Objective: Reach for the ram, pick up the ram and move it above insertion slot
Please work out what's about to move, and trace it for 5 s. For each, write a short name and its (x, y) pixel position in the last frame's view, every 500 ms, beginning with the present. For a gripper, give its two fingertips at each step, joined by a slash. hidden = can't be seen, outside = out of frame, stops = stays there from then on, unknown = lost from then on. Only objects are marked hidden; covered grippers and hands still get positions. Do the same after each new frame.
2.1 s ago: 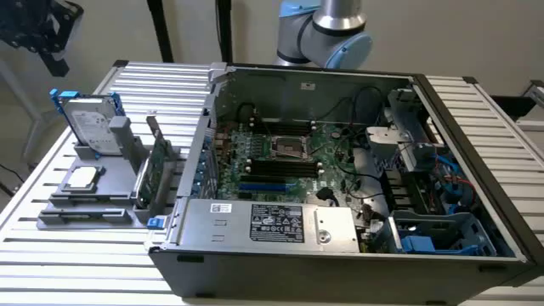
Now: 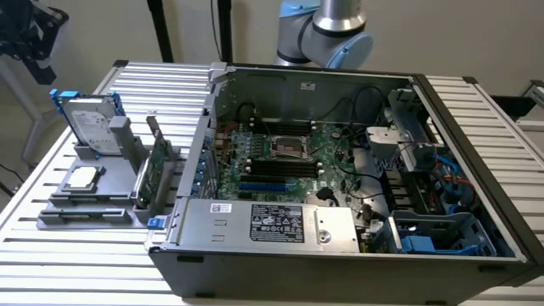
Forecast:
gripper: (54, 79)/(53, 79) (47, 87)/(47, 87) (42, 96)/(41, 96) (41, 101)/(41, 101) (42, 103)/(41, 103) (43, 105)/(43, 105) (45, 107)/(44, 107) (45, 108)/(45, 108) (46, 110)/(45, 110) stops

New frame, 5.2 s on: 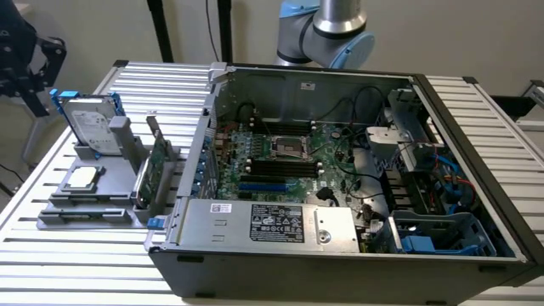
gripper: (47, 113)/(46, 114) (47, 115)/(46, 115) (47, 116)/(47, 116) (47, 118)/(47, 118) (48, 119)/(47, 119) (48, 120)/(47, 120) (48, 121)/(48, 122) stops

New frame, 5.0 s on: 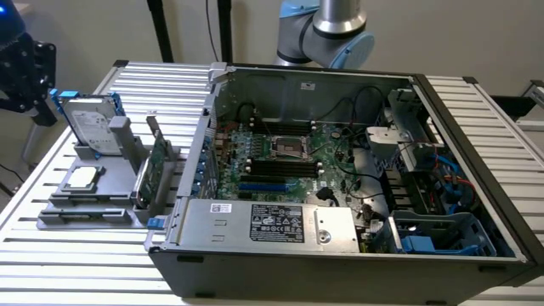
gripper: (51, 124)/(51, 125) (52, 125)/(52, 125) (53, 125)/(53, 125) (54, 125)/(54, 126) (54, 125)/(54, 126) (56, 120)/(50, 132) (57, 122)/(49, 138) (57, 127)/(48, 143) (56, 133)/(47, 149) (55, 141)/(46, 157) (55, 150)/(46, 167)

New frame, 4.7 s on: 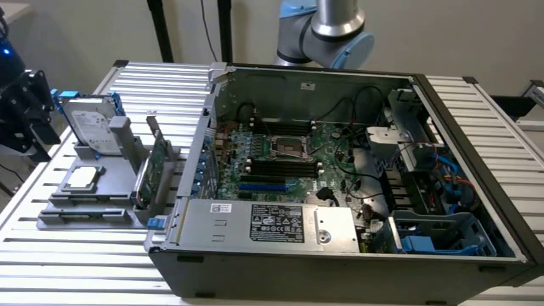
gripper: (55, 144)/(46, 161) (55, 153)/(46, 170) (55, 161)/(47, 179) (57, 167)/(49, 185) (62, 171)/(53, 189) (66, 176)/(58, 193) (70, 180)/(62, 198) (73, 184)/(66, 201) (76, 187)/(69, 205) (79, 191)/(71, 208) (81, 194)/(73, 212)

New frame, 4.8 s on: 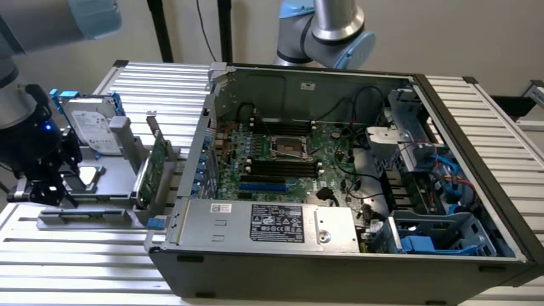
gripper: (80, 193)/(73, 210) (82, 196)/(75, 214) (84, 201)/(76, 218) (86, 205)/(79, 222) (90, 207)/(83, 225) (92, 209)/(84, 226) (92, 209)/(85, 227) (92, 209)/(85, 226) (92, 209)/(86, 226) (91, 213)/(87, 223) (91, 215)/(88, 221)

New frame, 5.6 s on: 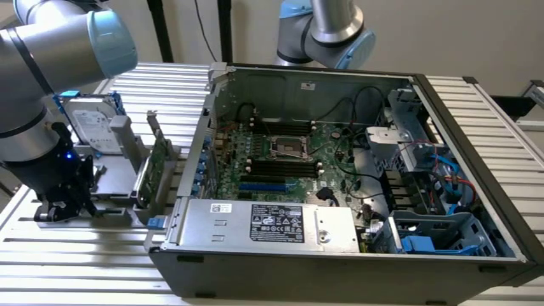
green RAM stick: (84, 214) (84, 214) (82, 212) (79, 208) (76, 202) (71, 194) (67, 185) (66, 176) (67, 167) (70, 156) (73, 144)
gripper: (90, 217)/(89, 218) (90, 217)/(89, 218) (89, 215)/(88, 217) (86, 212)/(86, 214) (82, 206)/(81, 208) (76, 198)/(75, 200) (72, 189)/(71, 191) (72, 180)/(71, 181) (75, 170)/(74, 172) (81, 159)/(80, 161) (88, 148)/(87, 150)

